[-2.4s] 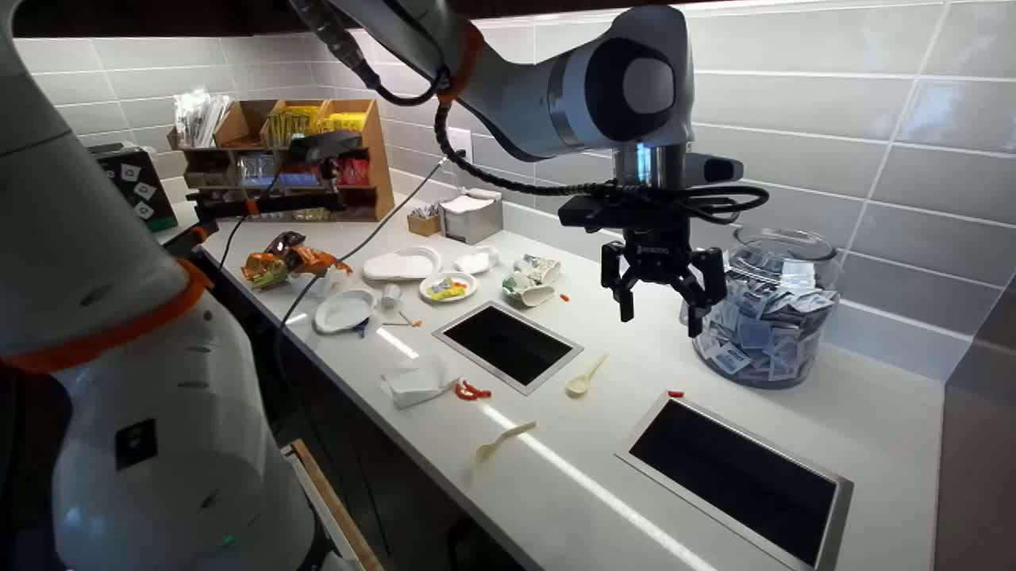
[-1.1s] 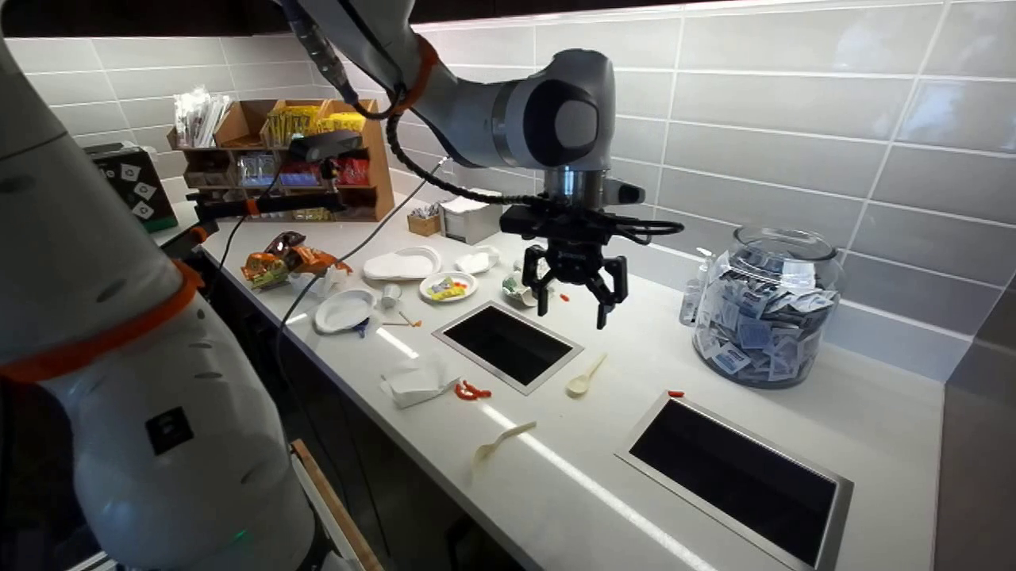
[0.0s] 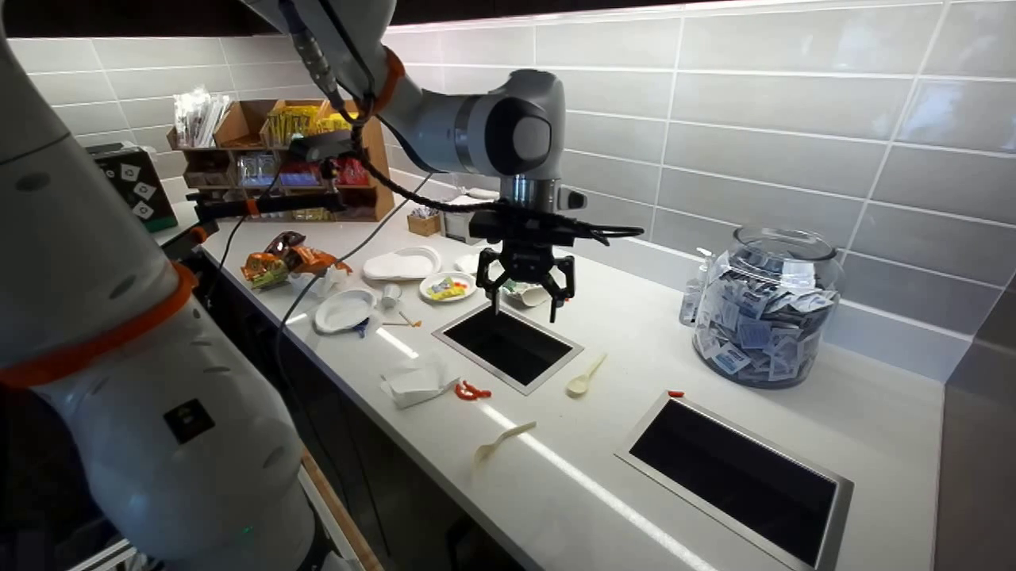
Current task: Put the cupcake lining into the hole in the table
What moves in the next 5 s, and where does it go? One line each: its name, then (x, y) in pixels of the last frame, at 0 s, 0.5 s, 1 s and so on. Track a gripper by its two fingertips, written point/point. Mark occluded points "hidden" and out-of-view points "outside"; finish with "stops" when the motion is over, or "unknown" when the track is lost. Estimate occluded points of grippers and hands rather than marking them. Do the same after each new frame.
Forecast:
gripper: (552, 321)/(499, 315) (491, 316)/(442, 320) (464, 320)/(418, 329) (458, 321)/(413, 331) (433, 317)/(392, 332) (433, 325)/(393, 345) (434, 341)/(393, 359) (434, 356)/(393, 373) (433, 362)/(392, 379) (437, 369)/(396, 386) (442, 370)/(401, 387)

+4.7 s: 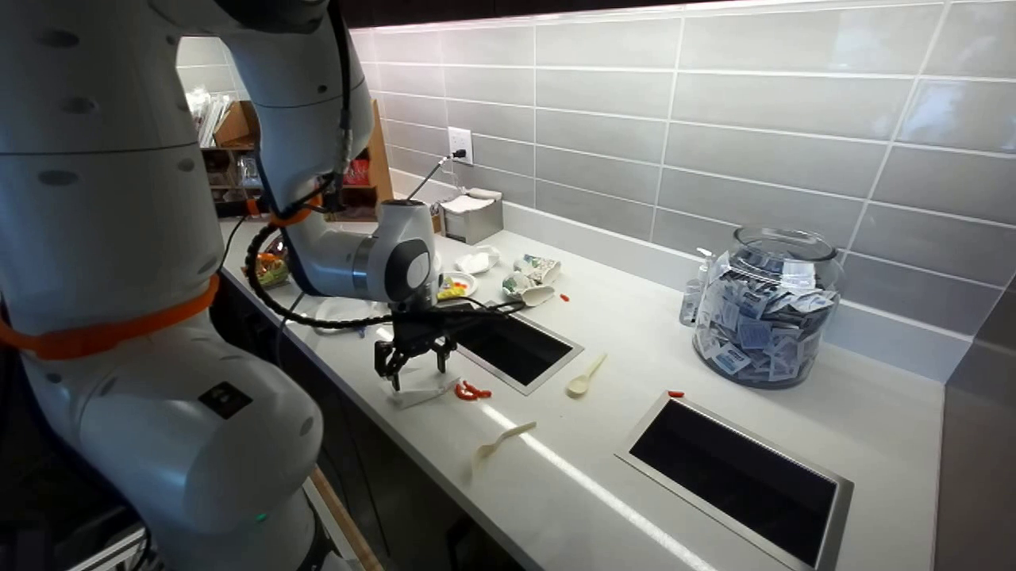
crumpled white paper: (417, 381) (419, 382) (422, 377) (427, 373) (432, 369) (444, 362) (459, 363) (466, 368) (464, 380) (462, 395) (462, 395)
gripper: (439, 370)/(398, 387) (442, 372)/(405, 387) (436, 373)/(422, 379) (433, 372)/(433, 372) (437, 369)/(437, 370) (451, 361)/(451, 361) (468, 363)/(468, 363) (474, 369)/(474, 369) (481, 369)/(465, 376) (489, 364)/(450, 382) (484, 361)/(444, 381)

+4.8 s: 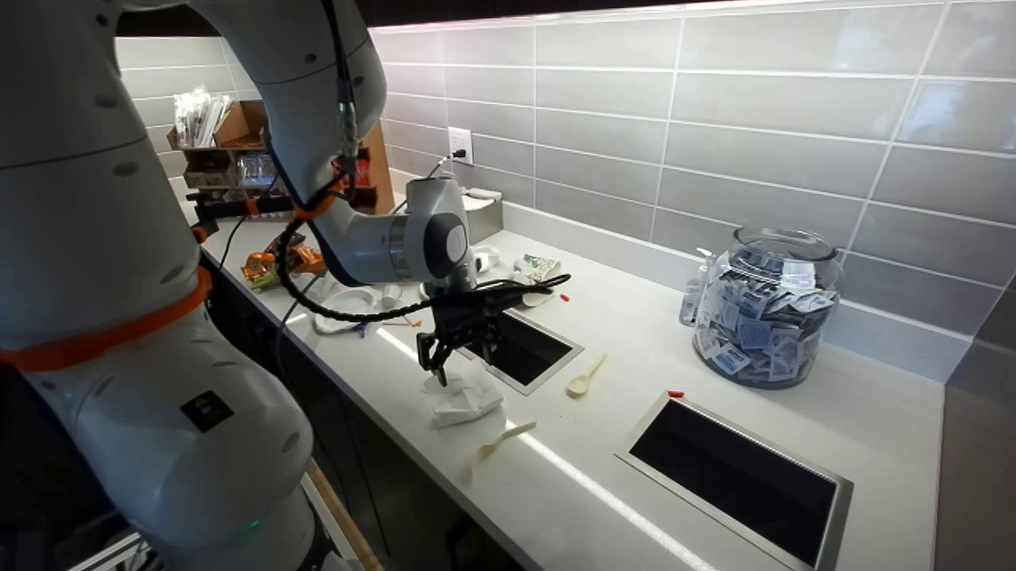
crumpled white paper: (462, 395) (462, 395) (462, 395) (462, 395) (462, 395) (463, 395) (471, 392) (480, 388) (483, 387) stops
gripper: (487, 363)/(446, 383) (484, 360)/(443, 381) (482, 365)/(442, 385) (490, 373)/(449, 392) (491, 378)/(450, 396) (492, 377)/(451, 396) (494, 380)/(454, 397) (494, 381)/(473, 390) (492, 383)/(478, 389) stops

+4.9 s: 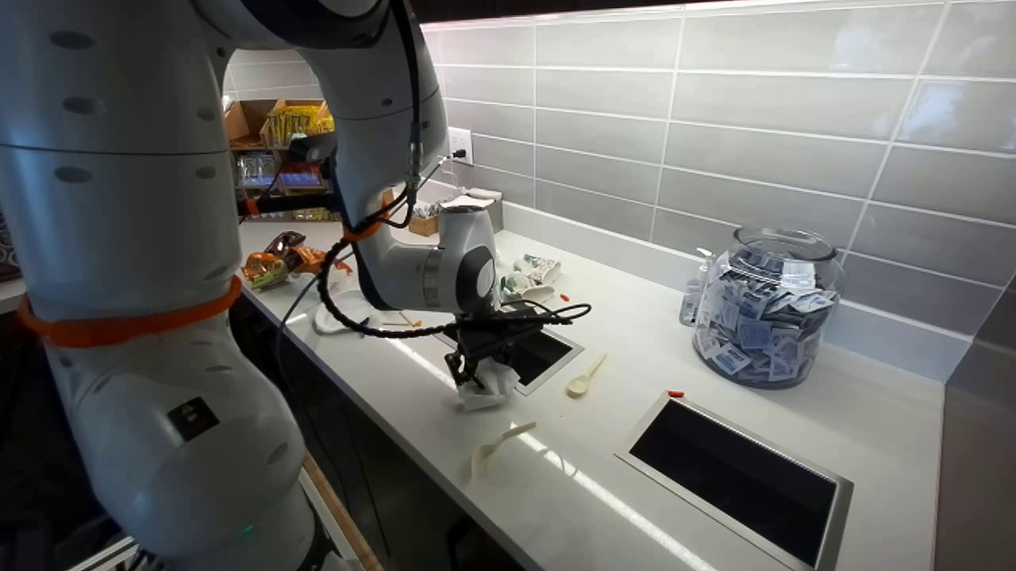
crumpled white paper: (487, 385) (490, 384) (493, 381) (496, 378) (500, 374) (509, 357) (518, 340) (522, 332) hidden hidden hidden
gripper: (491, 384)/(480, 389) (493, 381)/(483, 386) (497, 376)/(488, 381) (497, 375)/(491, 378) (500, 369)/(494, 372) (509, 353)/(502, 357) (519, 332)/(513, 336) (527, 319)/(512, 329) (536, 310)/(505, 330) (539, 317)/(500, 329) (523, 321)/(480, 321)

